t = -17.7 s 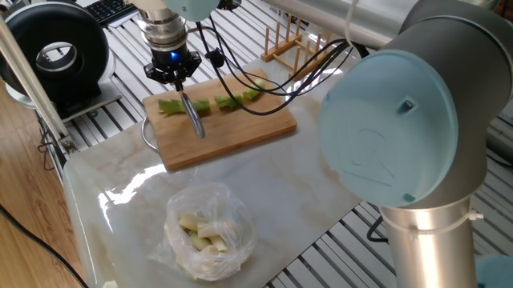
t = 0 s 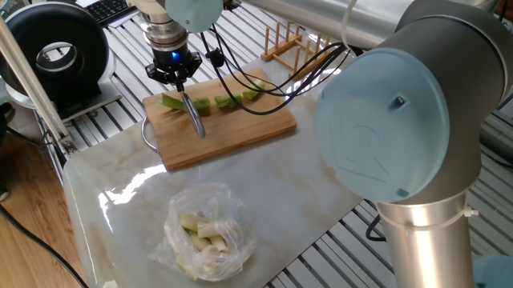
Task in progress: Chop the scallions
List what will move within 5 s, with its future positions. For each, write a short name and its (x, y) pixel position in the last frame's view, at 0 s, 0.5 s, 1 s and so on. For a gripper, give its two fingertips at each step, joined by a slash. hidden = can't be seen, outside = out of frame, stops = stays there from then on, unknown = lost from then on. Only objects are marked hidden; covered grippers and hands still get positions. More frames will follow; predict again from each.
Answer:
steel knife: (190, 110) (190, 110) (196, 106) (199, 95) (197, 86) (194, 86) (192, 89) (190, 91) (189, 94) (188, 98) (189, 101)
gripper: (182, 83)/(182, 83) (182, 83)/(182, 83) (183, 86)/(183, 86) (183, 80)/(184, 79) (181, 68)/(181, 67) (177, 69)/(177, 68) (178, 71)/(178, 71) (182, 73)/(182, 73) (181, 76)/(181, 76) (180, 79)/(181, 79) (183, 82)/(183, 82)

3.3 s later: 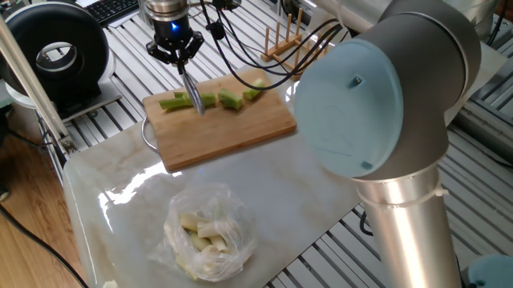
steel knife: (191, 90) (189, 93) (188, 96) (189, 100) (191, 100) (193, 100) (193, 102) stops
gripper: (181, 72)/(181, 72) (182, 75)/(182, 74) (180, 77)/(180, 77) (181, 80)/(182, 80) (184, 83)/(185, 83) stops

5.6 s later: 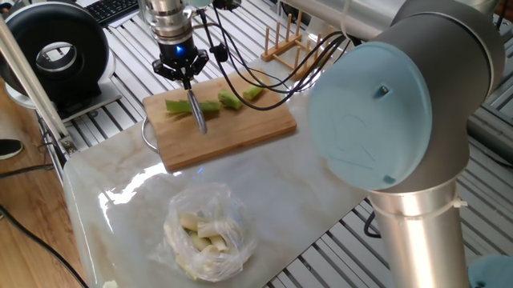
steel knife: (195, 107) (195, 108) (194, 109) (191, 108) (193, 111) (192, 112) (191, 114) (193, 117) (198, 121) (202, 124) (205, 126)
long green scallion stalk: (192, 106) (193, 106) (192, 110) (190, 114) (190, 114) (189, 114) (188, 114) (188, 114) (192, 117) (196, 119) (198, 120)
thin green scallion piece: (189, 104) (189, 104) (189, 105) (188, 106) (188, 106) (187, 107) (185, 108) (186, 109) (190, 112) (193, 114) (194, 114)
gripper: (188, 87)/(188, 87) (186, 88)/(187, 88) (187, 90)/(187, 89) (184, 87)/(185, 87) (187, 91)/(187, 91) (184, 90)/(184, 90) (182, 92)/(183, 92) (185, 95)/(185, 95) (190, 98)/(190, 98) (193, 102)/(194, 102) (195, 106)/(195, 105)

